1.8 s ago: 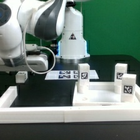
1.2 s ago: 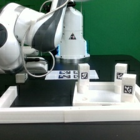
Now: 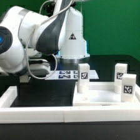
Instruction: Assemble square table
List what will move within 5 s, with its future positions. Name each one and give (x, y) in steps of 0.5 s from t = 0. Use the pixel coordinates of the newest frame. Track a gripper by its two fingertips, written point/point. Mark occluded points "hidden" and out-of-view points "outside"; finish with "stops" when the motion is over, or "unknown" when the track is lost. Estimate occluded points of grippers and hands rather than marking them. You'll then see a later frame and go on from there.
white table leg: (26, 76) (26, 73) (27, 68) (28, 65) (31, 62) (33, 60) (38, 60) (50, 59) (53, 58) (69, 60) (74, 62)
gripper: (20, 75)/(28, 75) (21, 74)/(28, 74) (22, 63)/(31, 62) (23, 61)/(32, 61) (22, 59)/(32, 58) (28, 56)/(38, 56) (27, 55)/(37, 56) (49, 53)/(60, 53) (48, 53)/(60, 53) (63, 53)/(75, 54) (68, 56)/(80, 56)

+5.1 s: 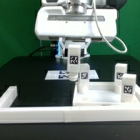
white table leg: (74, 62) (76, 67) (78, 71) (80, 75) (78, 76) (78, 78) (82, 79) (86, 81) (84, 82) (83, 85) (82, 87)
gripper: (68, 56)/(80, 57) (74, 59)/(86, 60) (69, 64)/(81, 65) (73, 69)/(85, 70) (72, 70)/(84, 71) (72, 73)/(84, 73) (75, 73)/(87, 73) (80, 76)/(92, 76) (78, 76)/(90, 76) (75, 78)/(86, 78) (76, 82)/(87, 82)

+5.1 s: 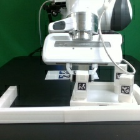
white table leg: (82, 87) (80, 88) (79, 87) (79, 87) (79, 87) (79, 87) (79, 87) (80, 87) (81, 87) (83, 87) (87, 88)
gripper: (76, 82)/(87, 82) (74, 82)/(86, 83) (67, 82)/(93, 83) (66, 72)/(93, 72) (67, 74)/(93, 72) (65, 76)/(92, 73) (68, 82)/(94, 79) (72, 82)/(88, 80) (74, 82)/(86, 80) (77, 82)/(88, 82) (85, 82)/(93, 84)

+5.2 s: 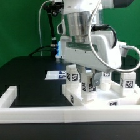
gripper: (86, 82)/(93, 85) (84, 81)/(103, 86) (78, 83)/(104, 83) (77, 83)/(103, 81) (80, 83)/(96, 81) (82, 83)/(94, 82) (82, 82)/(93, 83) (83, 82)/(91, 84) (80, 81)/(95, 85) (77, 81)/(101, 84) (77, 83)/(104, 83)

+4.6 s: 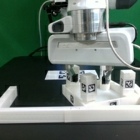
gripper: (77, 82)/(102, 84) (76, 83)/(103, 83) (80, 83)/(96, 82) (82, 83)/(93, 83) (83, 83)/(94, 84) (83, 83)/(92, 85) (80, 82)/(95, 86) (75, 83)/(100, 85) (76, 85)/(102, 83) (78, 85)/(98, 83) (82, 85)/(94, 84)

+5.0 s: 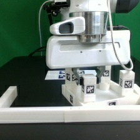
white square tabletop with three legs: (100, 95) (102, 95) (103, 95) (103, 95) (103, 95) (103, 95) (103, 95) (103, 95) (105, 96) (108, 96) (109, 96)
gripper: (82, 85)/(94, 84) (83, 84)/(94, 85) (84, 84)/(92, 86) (84, 83)/(92, 86) (78, 83)/(100, 87) (76, 85)/(102, 85) (77, 86)/(101, 84) (83, 85)/(94, 85) (83, 85)/(94, 86) (87, 85)/(94, 87) (87, 85)/(96, 88)

